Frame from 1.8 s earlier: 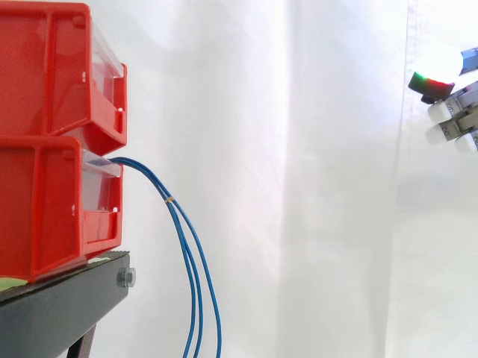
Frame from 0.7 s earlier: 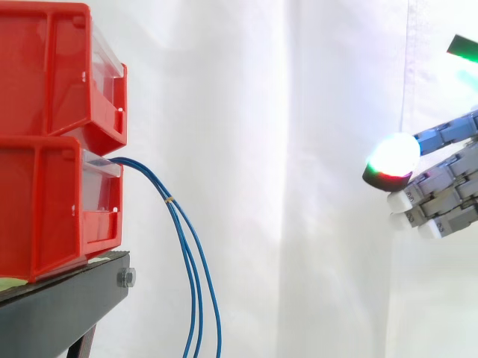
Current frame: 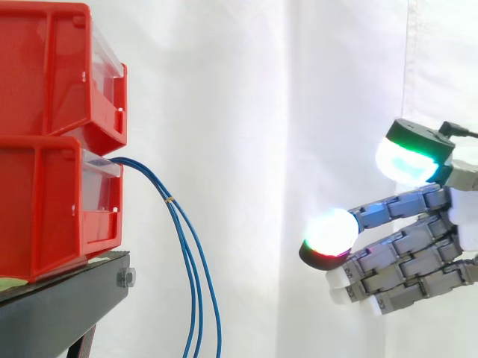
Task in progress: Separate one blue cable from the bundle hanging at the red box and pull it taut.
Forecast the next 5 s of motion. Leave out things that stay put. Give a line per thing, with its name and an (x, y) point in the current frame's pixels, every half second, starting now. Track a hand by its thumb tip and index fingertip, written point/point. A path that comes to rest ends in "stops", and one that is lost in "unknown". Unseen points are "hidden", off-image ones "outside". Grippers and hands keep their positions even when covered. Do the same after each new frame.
blue cable: (196, 237) (196, 237) (196, 237) (196, 237) (197, 236) (202, 232) (206, 228) (212, 224) (223, 220) (233, 216) (243, 211)
blue cable with yellow tag: (184, 240) (184, 240) (184, 240) (184, 240) (187, 238) (192, 234) (197, 230) (204, 226) (213, 222) (223, 218) (233, 213)
blue cable: (181, 242) (181, 242) (181, 242) (181, 242) (183, 240) (187, 237) (190, 233) (197, 229) (206, 225) (216, 221) (200, 225)
five-fingered robot hand: (382, 160)/(313, 235) (341, 149)/(271, 225) (294, 160)/(226, 235) (252, 191)/(182, 268) (235, 196)/(159, 276) (228, 183)/(156, 260) (221, 170)/(153, 244) (216, 166)/(156, 231) (215, 176)/(166, 222) (213, 186)/(177, 214) (224, 194)/(192, 208)

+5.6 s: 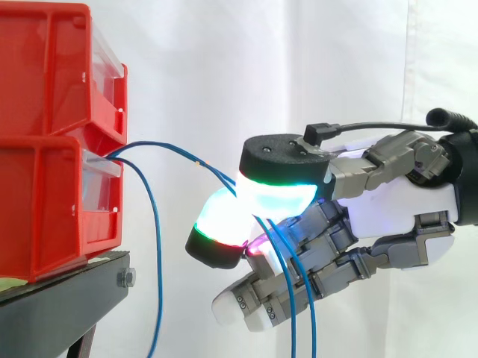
blue cable: (256, 204) (258, 201) (261, 198) (264, 195) (267, 194) (271, 192) (279, 184) (296, 169) (309, 167) (318, 168) (321, 167)
blue cable with yellow tag: (246, 206) (249, 205) (253, 205) (254, 203) (253, 200) (252, 197) (257, 193) (217, 218) (198, 234) stops
blue cable: (158, 236) (163, 236) (167, 237) (169, 237) (171, 238) (172, 239) (172, 239) (175, 240) (179, 240) stops
five-fingered robot hand: (245, 201)/(216, 203) (242, 194)/(217, 200) (239, 187)/(219, 197) (239, 183)/(222, 194) (243, 181)/(227, 191) (246, 179)/(231, 189) (248, 153)/(241, 180) (255, 133)/(257, 163) (263, 137)/(268, 158) (264, 140)/(270, 158) (265, 142)/(271, 159)

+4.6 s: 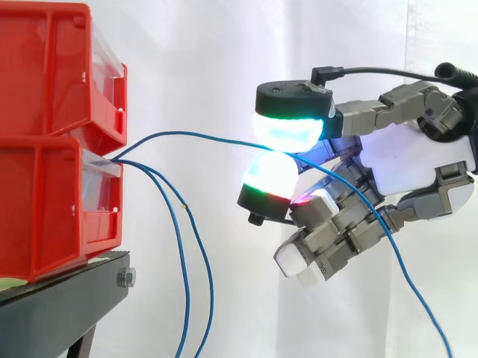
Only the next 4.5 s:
blue cable: (320, 168) (321, 167) (314, 191) (306, 193) stops
five-fingered robot hand: (264, 141)/(270, 158) (265, 143)/(271, 159) (271, 169)/(277, 186) (270, 174)/(275, 189) stops

